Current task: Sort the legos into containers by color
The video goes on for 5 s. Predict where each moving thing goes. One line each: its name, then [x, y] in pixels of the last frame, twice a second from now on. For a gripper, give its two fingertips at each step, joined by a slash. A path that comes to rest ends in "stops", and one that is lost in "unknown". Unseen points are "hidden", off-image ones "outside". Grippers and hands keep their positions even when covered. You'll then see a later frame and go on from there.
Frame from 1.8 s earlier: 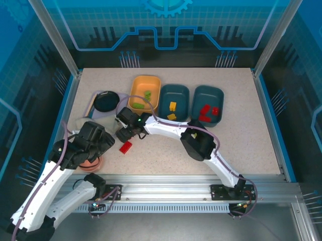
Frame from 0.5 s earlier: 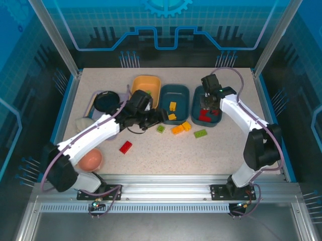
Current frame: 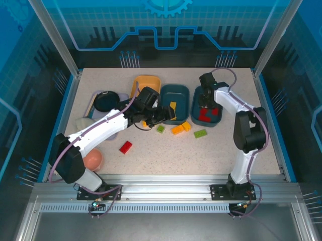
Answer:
long green lego brick: [200, 134] [200, 134] [200, 134] [200, 134] [200, 134] hidden hidden hidden [138, 99] stops
robot's left gripper: [161, 122]/[173, 117] [159, 121]/[170, 116] [169, 118]/[181, 117] [194, 130]/[204, 136] [195, 130]/[205, 137] [196, 133]/[201, 137] [194, 131]/[198, 135] [145, 99]/[151, 99] [137, 96]/[143, 96] [133, 95]/[144, 94] [107, 118]/[122, 110]
robot's right gripper: [203, 106]/[208, 106] [198, 100]/[206, 102] [207, 97]/[218, 100] [215, 131]/[229, 136] [217, 140]/[231, 146] [216, 141]/[230, 147] [215, 138]/[229, 142] [179, 121]/[192, 120] [169, 106]/[181, 107] [165, 113]/[178, 111] [132, 141]/[145, 137]

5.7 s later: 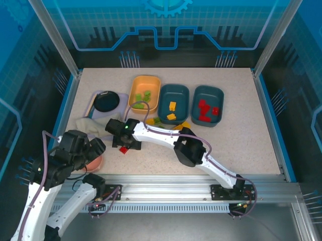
long red lego brick: [126, 147] [134, 149] [175, 123] [204, 103] [212, 101] [212, 101] [212, 101] [212, 101] [212, 101] hidden hidden
small green lego brick: [160, 129] hidden [160, 129] [160, 129] [160, 129] [160, 129] hidden hidden hidden hidden [153, 105]
robot's left gripper: [86, 156]/[101, 145] [88, 156]/[102, 147] [122, 139]/[133, 132] [159, 111]/[171, 106] [161, 110]/[173, 105] [151, 128]/[162, 123] [154, 132]/[164, 133] [156, 131]/[162, 133] [154, 128]/[159, 129] [142, 100]/[148, 99] [147, 104]/[153, 102]
robot's right gripper: [119, 145]/[135, 147] [128, 146]/[133, 147] [171, 117]/[176, 119] [209, 95]/[214, 95] [211, 97]/[217, 98] [200, 91]/[212, 91] [192, 120]/[203, 121] [192, 122]/[203, 123] [190, 122]/[200, 123] [172, 110]/[184, 109] [163, 105]/[174, 106]

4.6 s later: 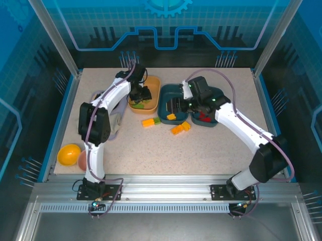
long yellow lego brick: [148, 123] [148, 123] [148, 123] [148, 123] [148, 124] [148, 125] hidden hidden [179, 107] hidden hidden
robot's left gripper: [143, 101]/[148, 100] [146, 106]/[154, 103] [135, 105]/[146, 99] [117, 133]/[126, 122] [112, 140]/[121, 129] [111, 142]/[121, 131] [114, 144]/[123, 133] [126, 137]/[135, 128] [142, 128]/[152, 121] [143, 131]/[150, 124] [147, 130]/[155, 121]
robot's right gripper: [169, 107]/[180, 106] [163, 107]/[174, 107] [150, 129]/[161, 122] [144, 130]/[153, 118] [141, 132]/[148, 119] [143, 135]/[150, 125] [145, 137]/[148, 134] [159, 113]/[164, 110] [178, 109]/[183, 108] [171, 106]/[182, 105] [175, 123]/[186, 120]

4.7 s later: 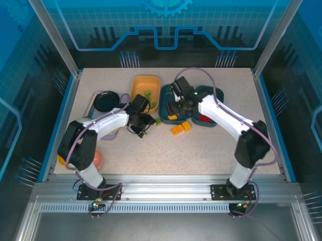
small green lego brick: [157, 121] [157, 121] [158, 121] [156, 123] [154, 109] [151, 93] stops
robot's left gripper: [146, 134]/[153, 126] [151, 126]/[159, 117] [152, 127]/[161, 120] [153, 126]/[157, 124] [140, 96]/[145, 93] [148, 90]/[152, 87] [150, 95]/[157, 89] [146, 93]/[157, 84] [138, 126]/[151, 119] [134, 128]/[147, 122] [136, 125]/[149, 118]
robot's right gripper: [171, 111]/[182, 108] [177, 124]/[187, 122] [177, 124]/[188, 121] [178, 122]/[189, 120] [169, 110]/[182, 108] [168, 102]/[180, 103] [169, 107]/[181, 108] [168, 125]/[185, 129] [171, 125]/[184, 134] [175, 128]/[181, 133] [175, 120]/[180, 122]

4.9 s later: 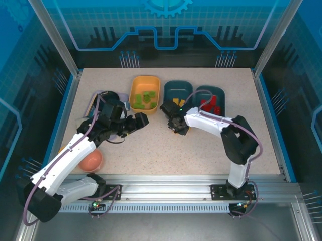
long yellow lego brick: [178, 129] [175, 108] [173, 91] [170, 93] stops
small yellow lego brick: [186, 126] [186, 126] [186, 126] [186, 126] [186, 126] hidden [186, 125] [188, 124] [186, 112] [180, 92] [179, 95]
robot's left gripper: [135, 128]/[147, 121] [143, 113]/[156, 106] [148, 108]/[159, 100] [146, 108]/[158, 100] [140, 131]/[152, 124] [141, 132]/[153, 126] [141, 133]/[152, 126] [141, 133]/[153, 126] [146, 116]/[158, 108] [148, 96]/[159, 87] [149, 93]/[160, 85]
robot's right gripper: [175, 127]/[180, 129] [175, 94]/[180, 95] [169, 90]/[174, 91] [171, 89]/[180, 91] [175, 127]/[190, 125] [180, 127]/[192, 124] [180, 125]/[191, 121] [183, 124]/[189, 123] [181, 103]/[188, 102] [177, 90]/[184, 91] [175, 93]/[183, 94]

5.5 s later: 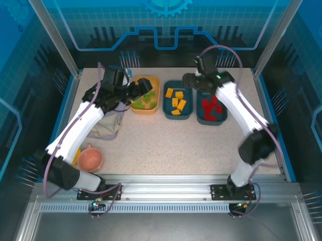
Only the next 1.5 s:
robot's left gripper: [138, 96]/[150, 88] [116, 112]/[133, 103] [94, 124]/[112, 121] [100, 115]/[117, 112]
robot's right gripper: [186, 82]/[200, 83] [211, 104]/[231, 108] [217, 119]/[236, 119] [211, 112]/[228, 111]

